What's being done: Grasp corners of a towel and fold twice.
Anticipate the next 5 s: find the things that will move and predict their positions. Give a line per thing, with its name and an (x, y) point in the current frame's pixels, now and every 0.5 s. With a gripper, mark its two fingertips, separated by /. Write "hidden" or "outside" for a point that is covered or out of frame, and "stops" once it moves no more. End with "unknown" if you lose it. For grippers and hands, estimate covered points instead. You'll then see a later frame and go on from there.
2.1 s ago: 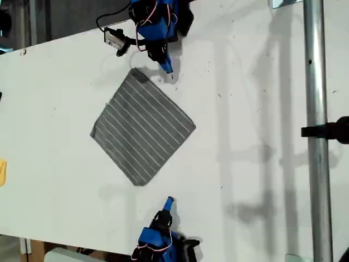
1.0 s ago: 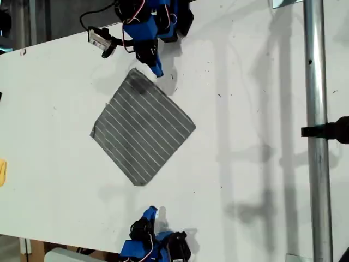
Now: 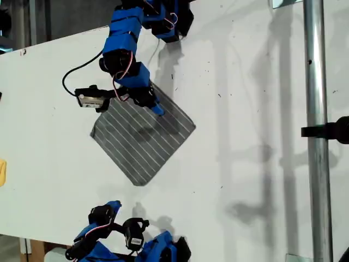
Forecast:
gray striped towel: (141, 128) (141, 128) (141, 128) (141, 128) (141, 128) (141, 128) (141, 130) (141, 132) (149, 134) (168, 137) (180, 139)
robot's left gripper: (118, 198)/(118, 198) (116, 197)/(116, 197) (118, 194)/(118, 194) (119, 193)/(119, 193) (121, 192)/(121, 194) (129, 183)/(127, 197) (142, 180)/(139, 192) (142, 176)/(141, 177) (149, 177)/(148, 178) (180, 183)/(180, 184) (187, 189)/(187, 189)
robot's right gripper: (156, 102)/(158, 109) (160, 107)/(166, 122) (171, 114)/(177, 128) (179, 113)/(185, 124) (180, 116)/(180, 116) (181, 117)/(181, 117) (181, 117)/(182, 117) (182, 116)/(182, 116) (186, 110)/(186, 110) (207, 101)/(207, 102) (214, 101)/(214, 101)

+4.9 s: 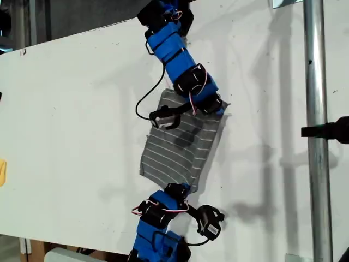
gray striped towel: (183, 139) (174, 138) (166, 137) (159, 132) (161, 136) (161, 138) stops
robot's left gripper: (187, 189)/(187, 189) (175, 184)/(175, 184) (147, 180)/(147, 180) (131, 172)/(131, 173) (133, 174)/(132, 182) (139, 180)/(137, 188) (134, 182)/(132, 191) (131, 182)/(130, 191) (144, 176)/(142, 184) (152, 175)/(150, 180) (152, 173)/(152, 176)
robot's right gripper: (216, 103)/(216, 103) (198, 90)/(198, 91) (170, 93)/(170, 93) (147, 86)/(147, 86) (167, 91)/(167, 91) (184, 105)/(184, 105) (183, 96)/(187, 110) (170, 78)/(174, 96) (177, 85)/(180, 102) (179, 91)/(182, 108) (180, 91)/(182, 108)

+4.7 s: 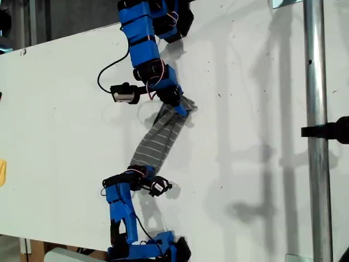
gray striped towel: (161, 138) (161, 140) (160, 142) (160, 142) (160, 142) (160, 142) (160, 142) (157, 151) (154, 153) (152, 113) (150, 114)
robot's left gripper: (152, 174)/(150, 179) (153, 177)/(153, 178) (149, 187)/(149, 187) (149, 200)/(147, 211) (155, 198)/(155, 202) (160, 196)/(159, 200) stops
robot's right gripper: (179, 92)/(182, 108) (180, 91)/(182, 108) (180, 91)/(183, 108) (185, 63)/(184, 85) (204, 39)/(198, 65) (190, 70)/(182, 93) (182, 100)/(173, 118) (178, 118)/(172, 127) (170, 118)/(169, 119) (156, 75)/(155, 76) (146, 110)/(145, 111)

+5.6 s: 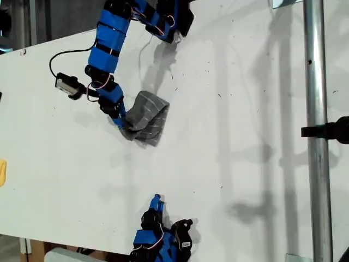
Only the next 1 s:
robot's right gripper: (123, 116)/(120, 122) (133, 108)/(132, 111) (161, 78)/(161, 78)

